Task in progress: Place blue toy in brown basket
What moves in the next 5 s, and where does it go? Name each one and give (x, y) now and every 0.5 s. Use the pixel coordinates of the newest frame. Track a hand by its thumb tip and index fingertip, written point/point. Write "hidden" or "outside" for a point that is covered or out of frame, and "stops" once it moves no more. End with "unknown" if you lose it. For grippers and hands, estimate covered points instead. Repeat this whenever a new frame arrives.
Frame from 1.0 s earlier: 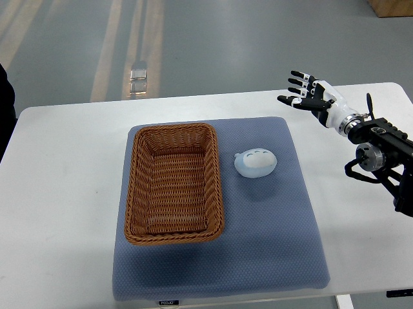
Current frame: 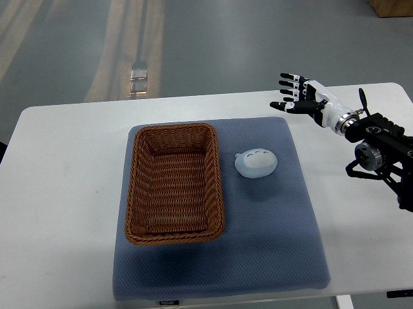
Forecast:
light blue plush toy: (256, 163) (256, 163) (256, 163) (255, 160) (254, 153) (253, 145) (198, 129) (164, 165) (161, 192) stops
white and black robot hand: (270, 104)/(281, 75) (263, 111)/(261, 71) (262, 129)/(241, 87) (259, 154)/(231, 119) (255, 151)/(235, 122) (251, 149)/(239, 124) (195, 134)/(183, 107) (175, 164)/(142, 130) (199, 114)/(193, 73) (250, 86)/(266, 62) (269, 89)/(287, 74)

